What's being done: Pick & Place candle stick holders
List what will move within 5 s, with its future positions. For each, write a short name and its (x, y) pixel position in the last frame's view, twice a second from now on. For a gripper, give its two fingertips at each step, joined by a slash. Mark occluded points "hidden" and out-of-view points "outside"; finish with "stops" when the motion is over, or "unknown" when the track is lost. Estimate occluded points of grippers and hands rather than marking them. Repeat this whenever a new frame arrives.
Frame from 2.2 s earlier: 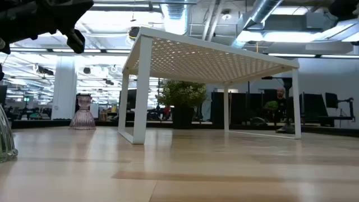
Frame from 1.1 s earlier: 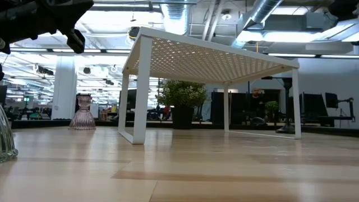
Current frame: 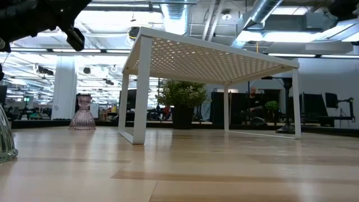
left gripper: (77, 51)/(82, 49) (75, 33)/(79, 31) (73, 37)/(78, 36) (72, 39)/(77, 38) (71, 40)/(77, 39) (71, 42)/(76, 40) (70, 43)/(76, 42) stops
right gripper: (329, 12)/(339, 19) (327, 20)/(334, 23) (317, 26)/(323, 28) outside outside outside (295, 52)/(320, 53) (293, 81)/(317, 82) (285, 95)/(308, 96) (280, 97)/(302, 98) (282, 97)/(295, 98)

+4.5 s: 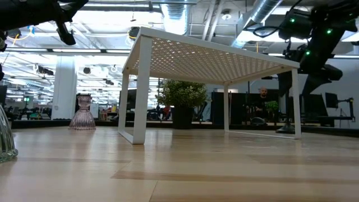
black metal candlestick holder: (288, 106) (287, 106) (287, 106) (285, 105) (286, 106) (287, 106) (287, 106) (287, 106) (286, 106) (279, 89) (265, 48)
right gripper: (280, 97)/(302, 98) (282, 97)/(295, 98) (283, 94)/(289, 96) (280, 89)/(285, 90) (288, 67)/(292, 68) (288, 70)/(296, 72) (282, 92)/(298, 95) (277, 99)/(293, 101) (279, 98)/(286, 100) (274, 80)/(281, 82) (260, 38)/(267, 40)

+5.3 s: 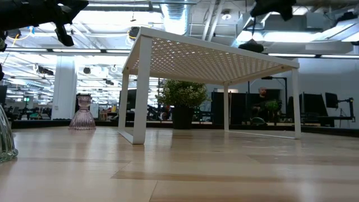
black metal candlestick holder: (254, 25) (255, 19) (258, 16) (263, 22) (267, 30) (263, 31) stops
left gripper: (68, 47)/(73, 45) (68, 47)/(73, 45) (68, 47)/(73, 45) (68, 47)/(73, 45) (68, 47)/(73, 45) (68, 47)/(73, 45) (68, 47)/(73, 45) (69, 42)/(74, 41) (73, 29)/(78, 28) (91, 17)/(96, 16) (110, 30)/(119, 25)
right gripper: (250, 15)/(256, 16) outside outside outside (261, 12)/(268, 13) (257, 15)/(263, 17) (255, 16)/(261, 18) (253, 19)/(264, 19) (252, 18)/(267, 16) (253, 7)/(269, 4) outside

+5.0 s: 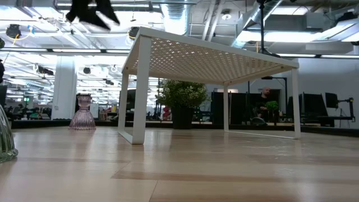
pink glass candle holder: (83, 113) (83, 113) (83, 113) (83, 113) (83, 113) (83, 113) (83, 113) (86, 113) (89, 113) (93, 113) (96, 111)
left gripper: (110, 30)/(119, 25) (97, 70)/(109, 70) (82, 82)/(95, 80) (81, 87)/(93, 84) (73, 96)/(86, 95) (70, 102)/(82, 101) (76, 102)/(89, 100) (79, 99)/(92, 96) (84, 104)/(96, 102) (88, 105)/(102, 103) (91, 103)/(105, 101)

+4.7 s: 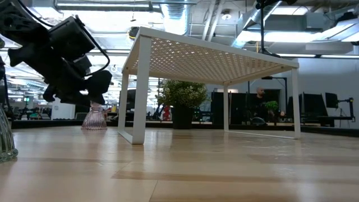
pink glass candle holder: (95, 113) (98, 109) (100, 105) (118, 74) (136, 42) (157, 18) (186, 26) (208, 35) (197, 45) (193, 48) (193, 49)
left gripper: (90, 105)/(104, 104) (92, 102)/(106, 100) (94, 98)/(107, 96) (110, 67)/(122, 63) (127, 36)/(137, 30) (146, 13)/(156, 5) (178, 20)/(189, 13) (201, 27)/(213, 21) (191, 37)/(202, 33) (187, 42)/(199, 38) (187, 43)/(200, 39)

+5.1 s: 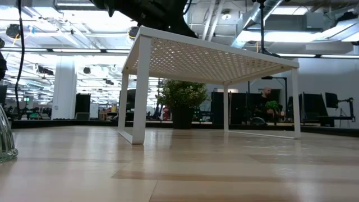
left gripper: (187, 43)/(200, 40) (186, 43)/(201, 40) (185, 43)/(201, 39) (170, 32)/(184, 30) (135, 6)/(139, 7) (98, 3)/(102, 4) (63, 24)/(74, 21) (24, 32)/(41, 29) (3, 27)/(12, 25) (0, 26)/(3, 22) (0, 26)/(3, 23)

